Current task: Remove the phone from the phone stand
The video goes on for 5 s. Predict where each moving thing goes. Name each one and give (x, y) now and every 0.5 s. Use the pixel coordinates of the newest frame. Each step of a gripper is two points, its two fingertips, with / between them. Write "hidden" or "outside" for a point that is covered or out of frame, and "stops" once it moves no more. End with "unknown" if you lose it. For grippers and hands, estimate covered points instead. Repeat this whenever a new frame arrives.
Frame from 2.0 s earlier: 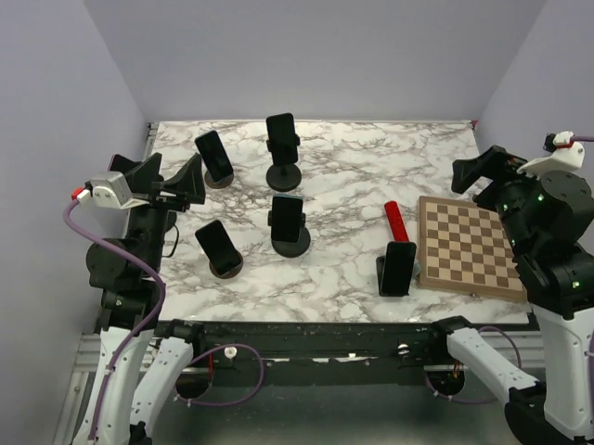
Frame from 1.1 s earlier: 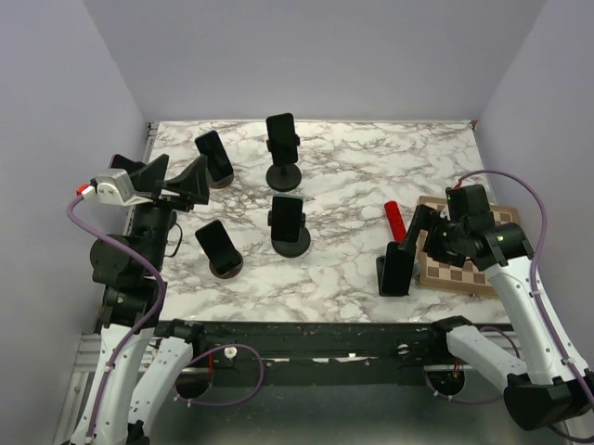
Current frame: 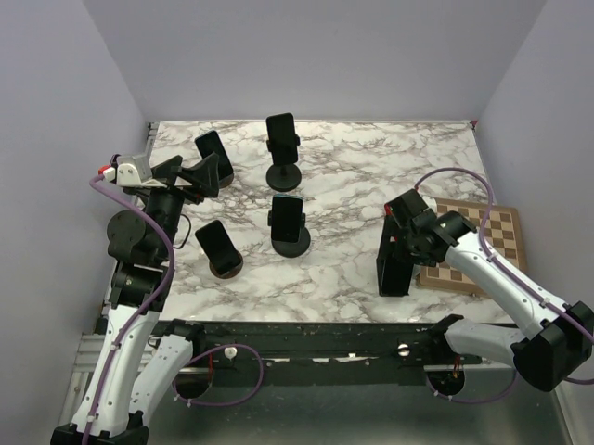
black phone: (398, 268) (398, 268) (400, 261) (398, 236) (379, 205) (361, 191) (363, 182) (359, 176) stops
robot's left gripper: (182, 155)/(215, 153) (182, 155)/(214, 153) (182, 155)/(214, 153) (182, 155)/(214, 153) (181, 155)/(214, 153) (184, 155)/(216, 152) (191, 155)/(222, 154) stops
robot's right gripper: (385, 254)/(416, 261) (386, 252)/(414, 259) (389, 246)/(417, 253) (387, 219)/(417, 224) (367, 196)/(395, 198) (350, 181)/(375, 182) (351, 172)/(371, 173) (362, 161)/(362, 161) (367, 158)/(368, 158) (344, 159)/(367, 156) (349, 150)/(378, 152)

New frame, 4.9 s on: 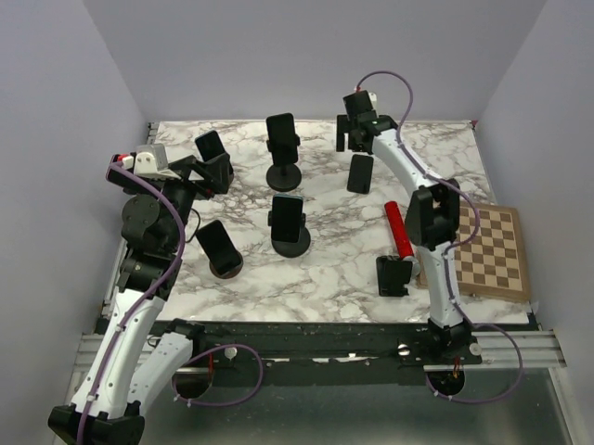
robot's left gripper: (195, 155)/(226, 153) (197, 156)/(227, 153) (203, 160)/(232, 157) (229, 212)/(254, 218) (260, 226)/(278, 230) (266, 221)/(281, 224) (267, 225)/(282, 229) (270, 224)/(283, 226) (265, 223)/(277, 227) (258, 220)/(276, 225) (259, 220)/(275, 224)
robot's right gripper: (346, 148)/(374, 148) (350, 195)/(380, 200) (307, 216)/(332, 213) (287, 228)/(308, 218) (289, 239)/(303, 230) (300, 226)/(310, 220) (307, 214)/(321, 208) (289, 221)/(314, 214) (279, 203)/(311, 200) (282, 199)/(309, 196) (281, 196)/(309, 193)

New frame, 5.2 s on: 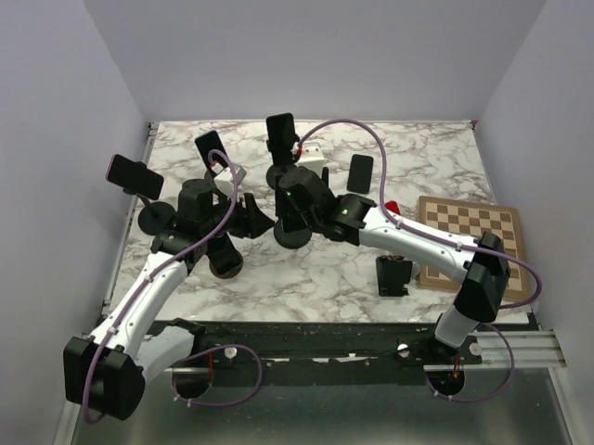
black phone with teal edge: (294, 209) (303, 199) (303, 199) (303, 198) (303, 197) stops
black clamp phone stand with round base: (292, 222) (298, 216) stops
robot's left gripper: (263, 219)/(275, 222) (275, 203)/(292, 210) (282, 197)/(295, 202) (291, 198)/(296, 201) (291, 202)/(300, 208) (291, 205)/(296, 208) (299, 211)/(302, 215) (297, 210)/(304, 217) (294, 207)/(304, 214) (294, 197)/(303, 202) (297, 204)/(300, 206)
robot's right gripper: (281, 195)/(309, 192) (293, 186)/(318, 181) (291, 189)/(316, 183) (291, 189)/(316, 183) (291, 189)/(316, 182) (291, 190)/(315, 182) (300, 196)/(317, 182) (300, 194)/(318, 181) (301, 188)/(320, 179) (299, 187)/(319, 178) (298, 194)/(314, 181)

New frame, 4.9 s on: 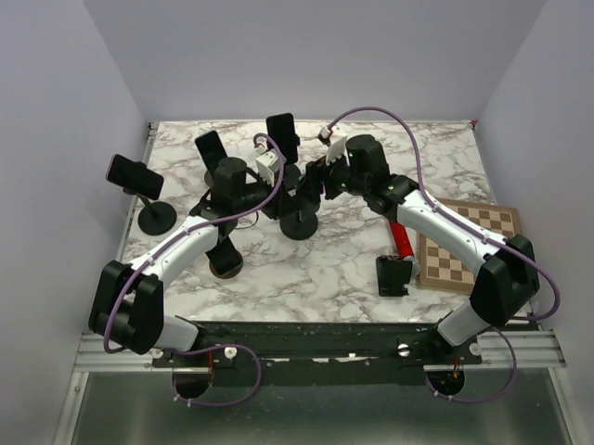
robot's left gripper: (298, 202)/(301, 204) (295, 203)/(298, 205) (298, 202)/(301, 204) (299, 202)/(302, 204) (298, 201)/(301, 203) (295, 201)/(299, 202) (292, 199)/(299, 202) (289, 200)/(300, 204) (290, 193)/(298, 197) stops
robot's right gripper: (298, 191)/(316, 179) (301, 192)/(315, 181) (291, 191)/(320, 181) (291, 187)/(318, 179) (290, 183)/(318, 171) (287, 182)/(309, 171) stops

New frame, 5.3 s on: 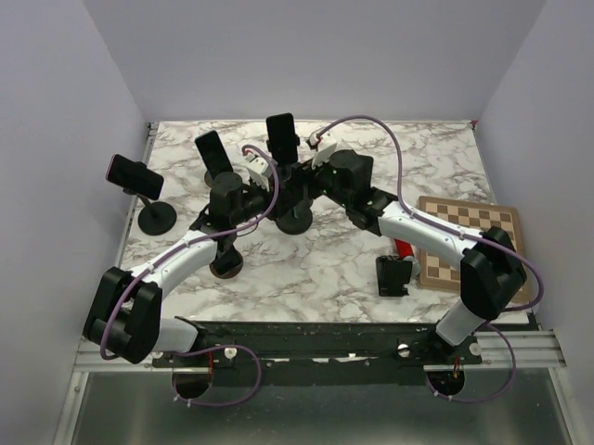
robot's left gripper: (293, 197)/(298, 200) (291, 203)/(291, 204) (274, 204)/(296, 212) (282, 183)/(296, 188) (287, 188)/(297, 192) (289, 187)/(297, 190) (289, 188)/(297, 191) (290, 188)/(296, 191) (292, 192)/(296, 195) (292, 193)/(295, 195) (283, 194)/(283, 194)
robot's right gripper: (288, 180)/(309, 169) (295, 178)/(313, 166) (289, 174)/(311, 168) (288, 174)/(311, 168) (287, 175)/(309, 169) (285, 175)/(308, 169) (285, 175)/(308, 169) (285, 175)/(308, 169) (288, 182)/(306, 169) (289, 186)/(303, 172) (282, 196)/(294, 184)

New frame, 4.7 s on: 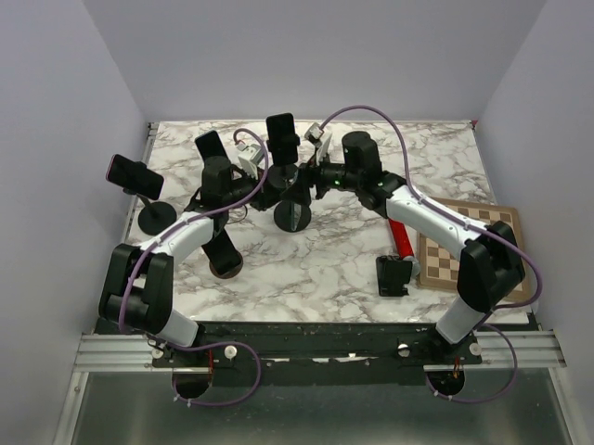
black phone with teal edge: (296, 203) (303, 198) (376, 168) (390, 170) (389, 176) (388, 177) (385, 175) (384, 176) (384, 176) hidden (384, 176)
robot's left gripper: (287, 195)/(287, 195) (273, 198)/(279, 199) (237, 169)/(260, 172) (238, 172)/(262, 179) (239, 173)/(264, 180) (237, 173)/(262, 180) (237, 174)/(262, 181) (233, 173)/(264, 181) (200, 157)/(233, 153) (152, 161)/(187, 149) (131, 167)/(168, 151)
robot's right gripper: (282, 194)/(294, 180) (294, 177)/(312, 169) (379, 139)/(402, 146) (384, 154)/(405, 159) (381, 162)/(402, 166) (379, 167)/(399, 172) (375, 163)/(400, 168) (380, 152)/(406, 157) (348, 167)/(380, 169) (270, 210)/(301, 196) (218, 264)/(247, 247)

